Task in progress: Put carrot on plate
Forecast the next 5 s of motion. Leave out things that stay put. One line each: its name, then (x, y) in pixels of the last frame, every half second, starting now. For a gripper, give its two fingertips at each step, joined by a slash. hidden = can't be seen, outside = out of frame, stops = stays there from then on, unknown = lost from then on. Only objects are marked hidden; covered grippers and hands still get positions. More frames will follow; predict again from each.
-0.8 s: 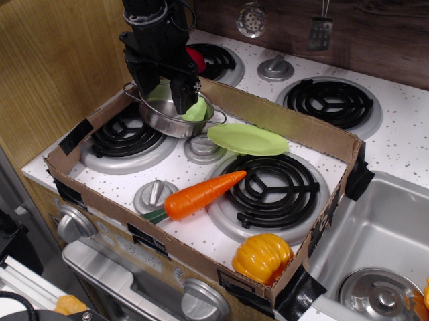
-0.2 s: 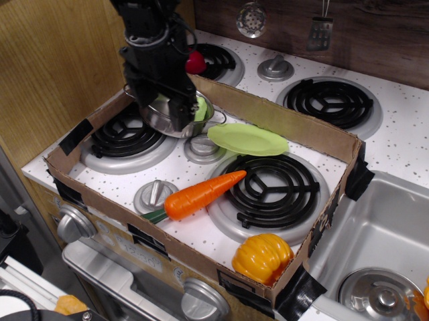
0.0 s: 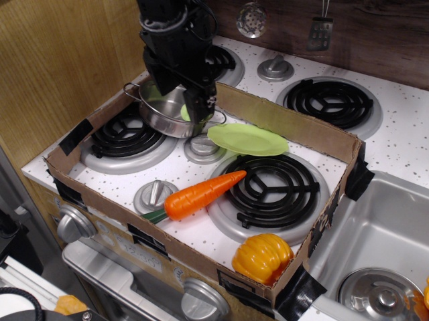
orange toy carrot: (196, 197) (196, 197) (196, 197) (196, 197) (195, 193) (203, 164) (239, 132) (266, 115) (273, 131) (276, 136) (276, 131)
black robot gripper: (199, 122)/(164, 94) (199, 163)/(169, 129) (198, 196)/(173, 159) (202, 218)/(179, 181) (200, 218)/(182, 189) (209, 187)/(195, 162) (240, 154)/(231, 129) (263, 138)/(260, 113) (268, 152)/(265, 128) (265, 154)/(265, 122) (266, 122)/(267, 90)

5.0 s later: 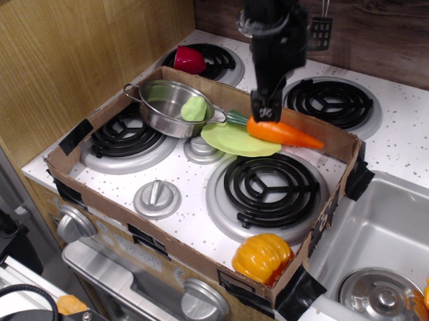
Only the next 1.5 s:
black robot gripper: (266, 122)/(267, 90) (272, 96)/(272, 65) (275, 89)/(275, 59) (276, 88)/(276, 58)

